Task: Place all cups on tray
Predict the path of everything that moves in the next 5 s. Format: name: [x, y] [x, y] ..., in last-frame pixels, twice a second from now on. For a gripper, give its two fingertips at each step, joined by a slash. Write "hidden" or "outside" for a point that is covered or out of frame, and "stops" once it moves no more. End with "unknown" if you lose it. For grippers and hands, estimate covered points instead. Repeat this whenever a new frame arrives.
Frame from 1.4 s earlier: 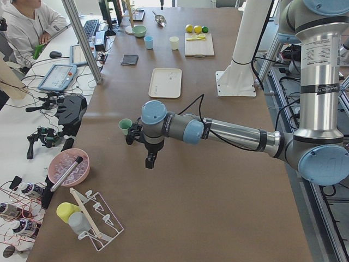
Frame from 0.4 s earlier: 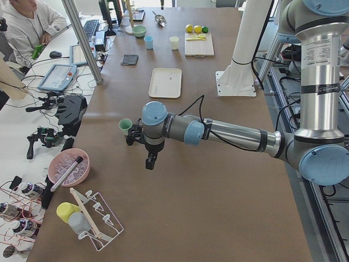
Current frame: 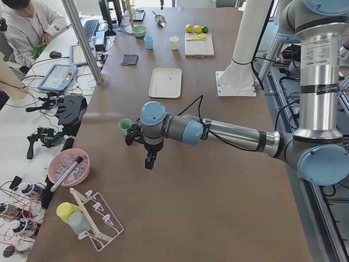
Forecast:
pale yellow cup: [174, 43] [174, 43] [174, 43] [174, 43] [174, 43] [174, 43] [173, 45] [171, 48] [169, 51] [168, 56] [169, 62]
left gripper: [148, 169]/[149, 166] [147, 161]/[148, 159] [146, 154]/[147, 152] [145, 147]/[146, 144] [144, 146]/[145, 143] [144, 144]/[145, 142] [147, 141]/[148, 138] [155, 136]/[156, 133] [163, 131]/[164, 128] [168, 126]/[168, 123] [168, 122]/[168, 120]
right gripper: [162, 10]/[162, 9] [163, 16]/[163, 14] [164, 22]/[164, 20] [166, 28]/[166, 26] [168, 33]/[168, 31] [171, 38]/[171, 37] [172, 42]/[172, 41] [170, 45]/[170, 44] [168, 48]/[168, 46] [168, 53]/[168, 51] [169, 60]/[169, 58]

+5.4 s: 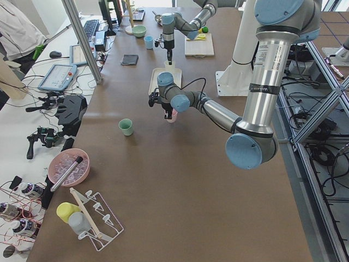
pink cup: [171, 115] [171, 104] [170, 94] [170, 83] stops
blue cup: [148, 43] [148, 43] [148, 43] [148, 43] [148, 43] [148, 43] [148, 43] [149, 46] [151, 54] [153, 62] [158, 67]
left gripper: [168, 119]/[168, 117] [168, 109]/[168, 107] [168, 98]/[168, 96] [168, 88]/[168, 86] [167, 88]/[167, 87] [165, 90]/[166, 88] [156, 96]/[156, 94] [145, 106]/[146, 104] [133, 123]/[135, 120] [124, 137]/[125, 134] [123, 137]/[124, 134]
right gripper: [170, 65]/[170, 63] [165, 58]/[165, 56] [160, 51]/[160, 49] [155, 43]/[155, 42] [152, 40]/[152, 38] [149, 37]/[149, 35] [150, 39]/[150, 37] [151, 43]/[152, 41] [153, 51]/[153, 50] [155, 59]/[155, 58] [159, 64]/[159, 62]

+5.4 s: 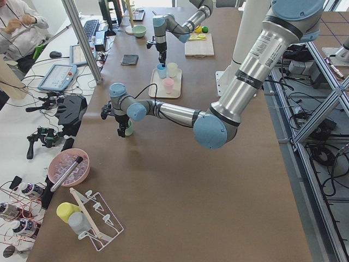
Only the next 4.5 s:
green cup: [127, 127] [128, 114] [136, 101] [154, 86] [155, 85] [155, 85] [155, 85] hidden hidden [155, 85]
left gripper: [122, 136]/[123, 134] [125, 121]/[126, 119] [133, 105]/[134, 103] [150, 88]/[151, 86] [146, 96]/[148, 91] [142, 104]/[144, 97] [137, 112]/[140, 103] [131, 135]/[140, 122] [134, 146]/[144, 132] [136, 152]/[146, 137]
right gripper: [163, 67]/[163, 65] [159, 54]/[161, 51] [158, 44]/[161, 40] [160, 41]/[162, 37] [160, 36]/[162, 33] [160, 32]/[161, 28] [160, 27]/[161, 24] [163, 19]/[163, 17] [166, 15]/[166, 13] [167, 13]/[167, 11]

